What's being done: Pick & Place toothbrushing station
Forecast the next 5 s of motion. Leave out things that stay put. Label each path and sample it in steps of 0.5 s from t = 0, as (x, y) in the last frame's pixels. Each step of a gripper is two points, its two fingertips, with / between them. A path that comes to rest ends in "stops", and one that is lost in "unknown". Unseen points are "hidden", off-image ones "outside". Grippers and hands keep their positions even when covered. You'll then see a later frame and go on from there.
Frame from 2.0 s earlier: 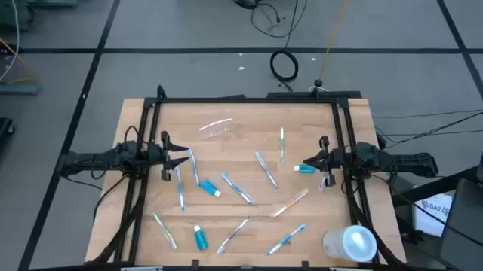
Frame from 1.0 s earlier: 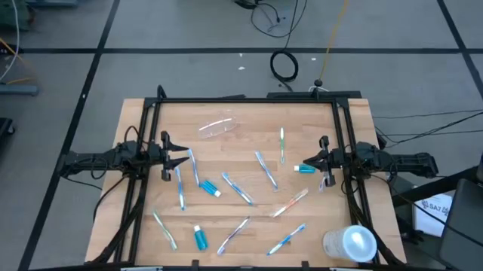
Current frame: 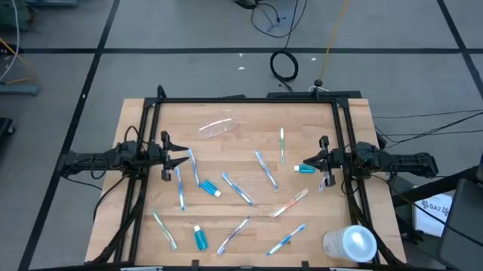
blue wrapped toothbrush: (194, 167) (194, 167) (194, 167) (194, 167) (194, 167) (194, 167) (194, 167) (192, 167) (189, 165) (193, 155) (205, 123)
robot's left gripper: (189, 150)/(190, 158) (189, 149)/(189, 158) (189, 149)/(189, 156) (187, 146)/(186, 153) (202, 145)/(204, 152) (193, 153)/(199, 156) (190, 157)/(197, 158) (190, 157)/(195, 158) (194, 156)/(194, 156) (208, 143)/(208, 143) (210, 113)/(211, 113)
robot's right gripper: (303, 164)/(303, 164) (303, 164)/(303, 163) (305, 162)/(305, 161) (312, 134)/(313, 134) (284, 136)/(284, 136) (273, 137)/(274, 136) (271, 141)/(275, 133) (271, 141)/(275, 132) (271, 138)/(276, 129) stops

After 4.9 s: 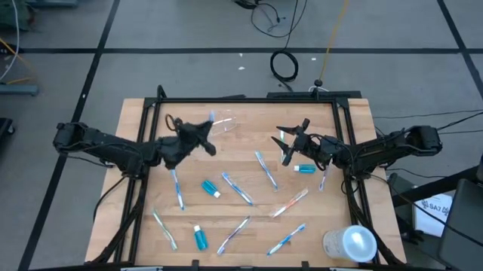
blue wrapped toothbrush: (205, 127) (206, 106) (206, 110) (206, 114) (203, 116) stops
robot's left gripper: (212, 120)/(213, 120) (209, 100)/(210, 100) (212, 101)/(213, 101) (206, 104)/(206, 105) (198, 107)/(204, 108) (197, 110)/(203, 112) (223, 129)/(227, 134) (228, 169)/(229, 175) (227, 184)/(227, 190) (222, 193)/(221, 204) (221, 193)/(218, 203)

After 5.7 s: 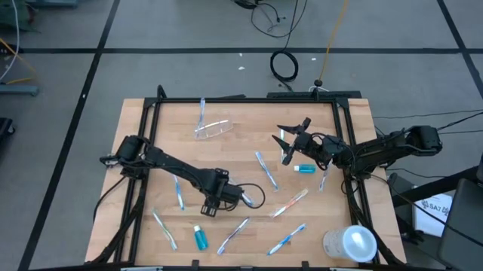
teal mouthwash bottle: hidden hidden hidden hidden hidden (217, 180) (217, 180) (216, 180) (217, 174) (220, 151) (223, 125)
robot's left gripper: (218, 190)/(215, 200) (219, 191)/(216, 199) (219, 192)/(217, 197) (224, 182)/(223, 187) (211, 164)/(214, 174) (213, 162)/(219, 170) (218, 167)/(224, 174) (216, 170)/(221, 175) (222, 170)/(225, 174) (219, 129)/(223, 133) (229, 117)/(233, 121)

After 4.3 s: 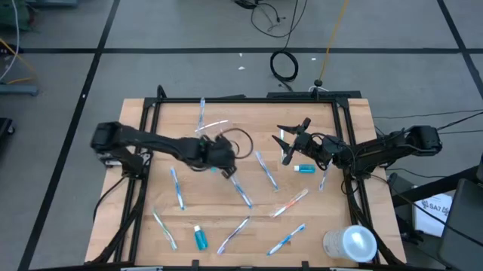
teal mouthwash bottle: (218, 164) (223, 130) (223, 117) (218, 118) (214, 118) (214, 120) (215, 123) stops
robot's left gripper: (224, 152)/(227, 155) (226, 120)/(230, 123) (225, 108)/(228, 111) (216, 110)/(219, 112) (214, 110)/(218, 112) (214, 111)/(218, 113) (213, 110)/(217, 113) (213, 105)/(218, 108) (221, 121)/(224, 126) (225, 147)/(227, 153) (226, 151)/(227, 157)
robot's right gripper: (272, 135)/(276, 126) (272, 135)/(277, 126) (272, 135)/(277, 126) (272, 135)/(277, 126) (272, 135)/(277, 126) (272, 135)/(277, 126) (272, 135)/(277, 126) (272, 135)/(277, 126) (272, 135)/(277, 126) (271, 136)/(276, 127) (273, 144)/(277, 136)

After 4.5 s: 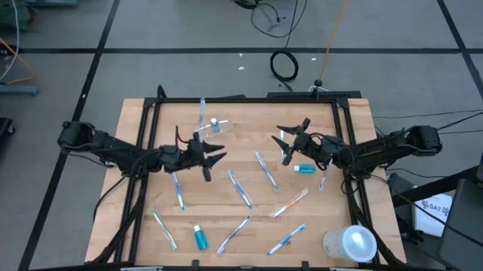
green wrapped toothbrush: (282, 145) (282, 145) (282, 145) (278, 145) (267, 144) (256, 143) (250, 147) (251, 160) (251, 165) (251, 164) (249, 157)
robot's left gripper: (225, 147)/(227, 153) (226, 151)/(227, 157) (226, 152)/(227, 159) (226, 152)/(227, 159) (226, 153)/(227, 160) (221, 144)/(223, 151) (212, 140)/(215, 147) (226, 151)/(228, 162) (243, 160)/(244, 171) (243, 162)/(244, 169) (244, 165)/(244, 166)
robot's right gripper: (271, 136)/(276, 127) (273, 144)/(277, 136) (277, 160)/(282, 154) (279, 161)/(284, 155) (281, 160)/(284, 158) (274, 154)/(275, 153) (263, 148)/(263, 147) (265, 161)/(265, 160) (262, 165)/(262, 164) (262, 164)/(262, 163) (261, 163)/(260, 158)

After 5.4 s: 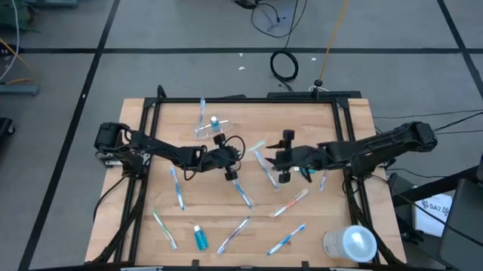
green wrapped toothbrush: (248, 152) (250, 142) (250, 137) (248, 137) (247, 140) (243, 143) (241, 144) (236, 136) (224, 113) stops
robot's left gripper: (242, 153)/(242, 153) (244, 141)/(244, 142) (247, 139)/(248, 140) (246, 137)/(246, 138) (246, 140)/(248, 148) (247, 140)/(250, 148) (246, 141)/(247, 144) (242, 133)/(242, 134) (227, 99)/(228, 99) (226, 103)/(228, 104) (224, 105)/(229, 108)
robot's right gripper: (265, 156)/(267, 147) (265, 145)/(267, 136) (251, 137)/(252, 129) (251, 133)/(252, 132) (250, 136)/(250, 136) (243, 139)/(243, 138) (243, 139)/(243, 138) (244, 137)/(246, 130) (246, 134)/(251, 126) stops

